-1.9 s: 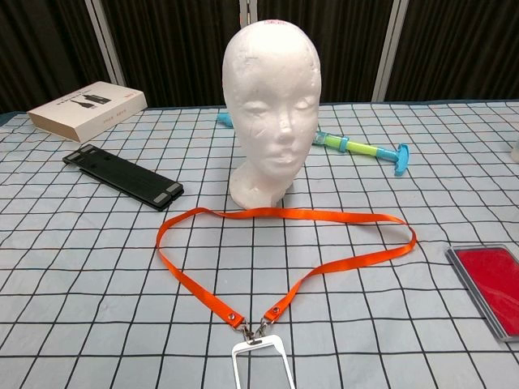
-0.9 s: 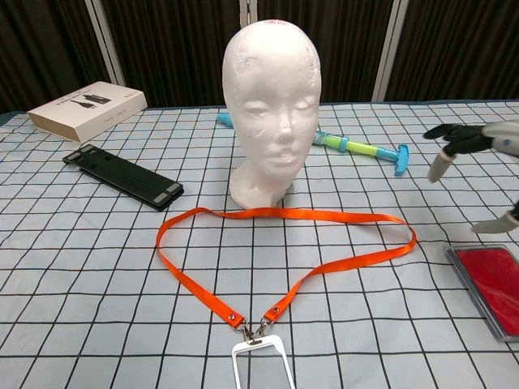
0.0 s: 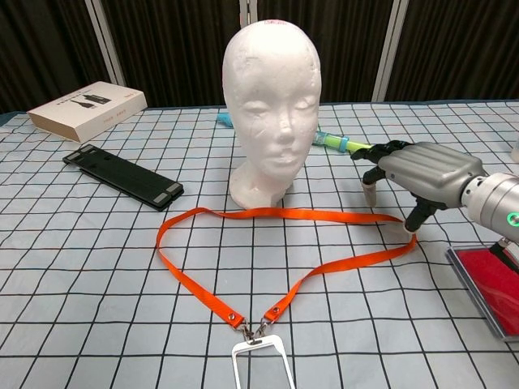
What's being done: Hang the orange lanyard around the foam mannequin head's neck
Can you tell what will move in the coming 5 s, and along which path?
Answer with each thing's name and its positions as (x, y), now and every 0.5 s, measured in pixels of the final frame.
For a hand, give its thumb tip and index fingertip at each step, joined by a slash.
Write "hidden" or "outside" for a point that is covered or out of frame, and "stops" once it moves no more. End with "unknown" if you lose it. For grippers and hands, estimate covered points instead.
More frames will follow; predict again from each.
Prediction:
orange lanyard with badge holder: (276, 280) (276, 280) (276, 280) (276, 280) (277, 278) (277, 276) (278, 276) (280, 275) (280, 273) (278, 259) (270, 197)
left robot hand: outside outside outside outside (109, 169)/(121, 140) (189, 203)/(196, 189) (198, 214)/(205, 203) (199, 216)/(201, 213) (195, 212)/(197, 209) (164, 187)/(166, 182) (145, 90)/(145, 84)
right robot hand: (386, 228)/(371, 206) (389, 218)/(379, 205) (388, 216)/(384, 211) (388, 214)/(385, 210) (391, 207)/(388, 204) (389, 199)/(387, 194) (392, 195)/(390, 191) (393, 192)/(391, 188) (396, 187)/(393, 183) (411, 168)/(407, 164) (406, 84)/(401, 79)

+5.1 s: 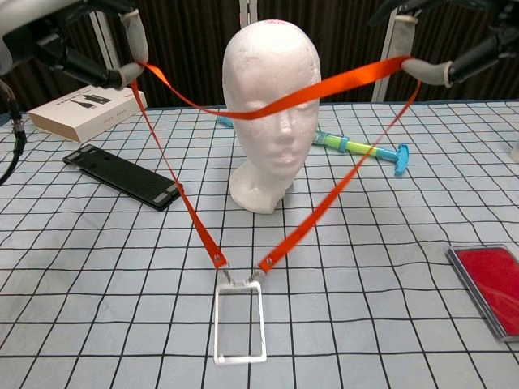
orange lanyard with badge holder: (268, 182) (270, 124) (273, 101) (273, 118) (288, 180) (293, 194) stops
left robot hand: (142, 67)/(142, 62) (149, 27)/(147, 20) (164, 10)/(161, 3) (182, 23)/(187, 15) (189, 42)/(196, 4) (135, 58)/(140, 0) (76, 85)/(96, 6) outside outside outside outside
right robot hand: (404, 64)/(398, 58) (411, 19)/(405, 17) (406, 1)/(402, 0) (391, 14)/(393, 9) (390, 45)/(390, 2) (438, 14)/(428, 0) (506, 67)/(464, 49) (458, 181)/(378, 161) (335, 224)/(265, 224) (287, 246)/(229, 243) (279, 254)/(225, 253)

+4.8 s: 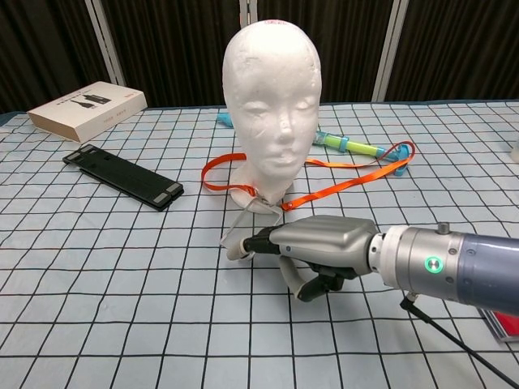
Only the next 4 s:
orange lanyard with badge holder: (294, 194) (294, 194) (294, 195) (293, 205) (292, 220) (301, 233) (305, 237) stops
right robot hand: (283, 258)/(229, 256) (272, 248)/(219, 248) (266, 244)/(215, 244) (265, 258)/(215, 260) (275, 285)/(221, 291) (312, 316)/(253, 326) (351, 315)/(293, 332) (414, 249)/(341, 265) (456, 201)/(371, 216)

